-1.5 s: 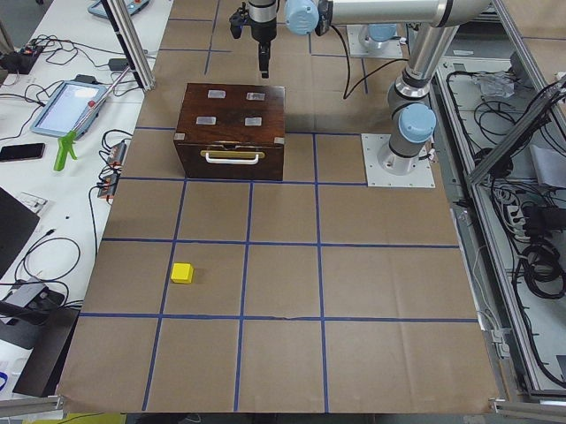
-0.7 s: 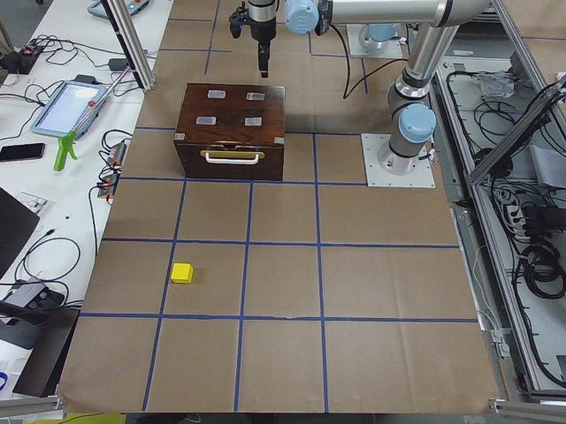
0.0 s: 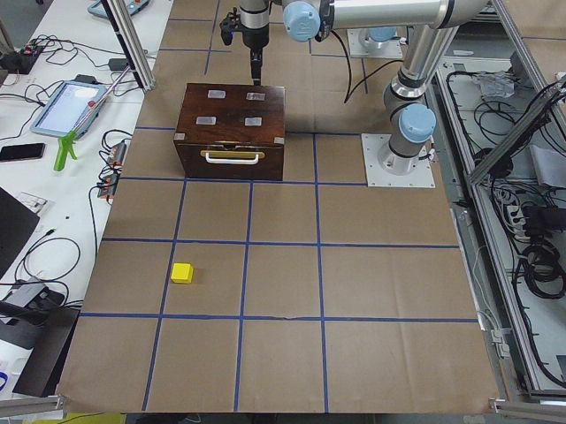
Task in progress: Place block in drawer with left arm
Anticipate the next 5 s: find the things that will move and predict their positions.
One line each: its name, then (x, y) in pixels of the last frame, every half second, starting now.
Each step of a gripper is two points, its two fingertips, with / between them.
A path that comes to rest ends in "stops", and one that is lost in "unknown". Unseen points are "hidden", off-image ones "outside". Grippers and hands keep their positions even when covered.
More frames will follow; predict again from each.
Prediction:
wooden drawer with white handle: (231, 146) (231, 146) (231, 146) (231, 146) (231, 146) (231, 146) (231, 146) (231, 146) (231, 148) (230, 155) (230, 162)
robot's left gripper: (258, 85)/(259, 67) (251, 110)/(252, 89) (245, 139)/(247, 115) (240, 163)/(242, 136) (240, 174)/(241, 147) (238, 182)/(238, 156) (231, 182)/(232, 157) (228, 184)/(229, 159) (224, 188)/(226, 163) (225, 201)/(226, 176) (228, 212)/(229, 186)

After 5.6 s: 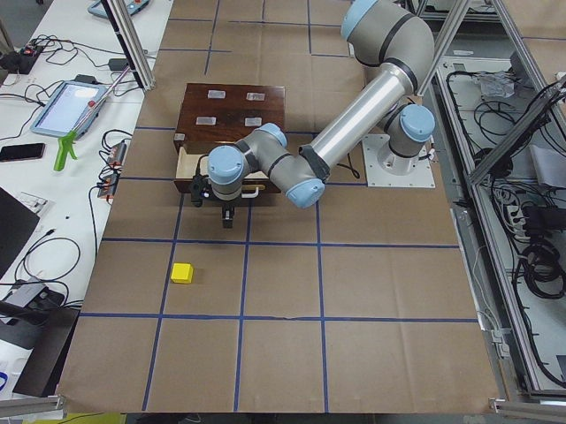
yellow block: (182, 273) (182, 273) (182, 273) (182, 273) (182, 273) (182, 273) (182, 273) (181, 275) (196, 252) (211, 228) (222, 202)
robot's left gripper: (229, 222)/(230, 195) (230, 226)/(231, 200) (219, 228)/(221, 201) (195, 251)/(200, 222) (171, 274)/(178, 244) (171, 283)/(177, 255) (178, 287)/(183, 259) (180, 284)/(183, 266) (180, 269)/(183, 252) (203, 240)/(204, 222) (228, 215)/(228, 199)

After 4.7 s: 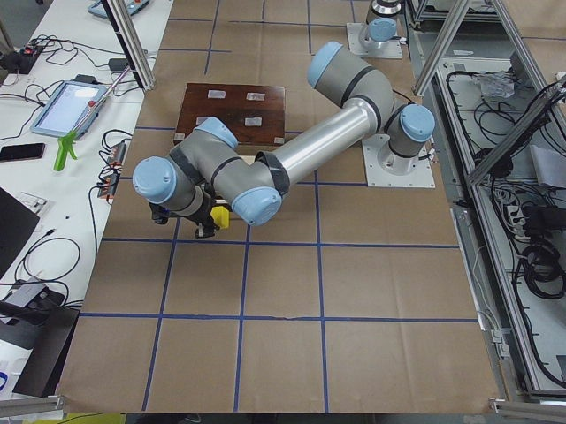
yellow block: (218, 217) (224, 191) (230, 164) (235, 149) (237, 155) (238, 160) (239, 164) stops
robot's left gripper: (216, 228)/(217, 210) (232, 202)/(232, 186) (232, 166)/(233, 153) (234, 156)/(234, 143) (238, 164)/(238, 151) (238, 169)/(239, 155) (234, 170)/(236, 150) (235, 163)/(236, 140) (244, 134)/(242, 112) (254, 99)/(249, 79) (264, 81)/(259, 62)

